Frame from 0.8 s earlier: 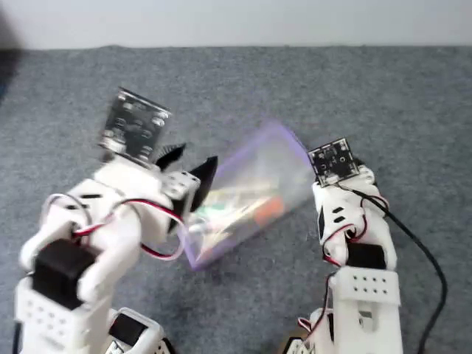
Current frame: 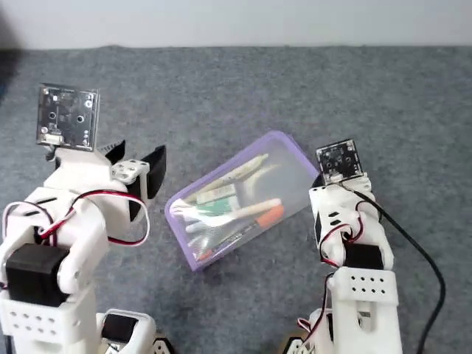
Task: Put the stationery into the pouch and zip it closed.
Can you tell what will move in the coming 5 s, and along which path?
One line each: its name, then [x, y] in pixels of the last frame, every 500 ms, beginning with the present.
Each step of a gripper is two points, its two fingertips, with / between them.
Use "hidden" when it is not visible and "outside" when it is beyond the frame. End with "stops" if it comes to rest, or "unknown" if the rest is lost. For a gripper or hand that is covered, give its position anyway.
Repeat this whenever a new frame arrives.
left gripper: [125, 140]/[164, 145] [118, 159]/[142, 162] [111, 177]/[120, 178] [125, 190]/[129, 191] [140, 211]/[144, 212] [146, 229]/[150, 230] [148, 238]/[153, 240] stops
right gripper: [319, 176]/[347, 171] [324, 195]/[341, 192] [329, 215]/[336, 213] [324, 226]/[330, 224] [317, 240]/[322, 239] [313, 253]/[318, 251] stops

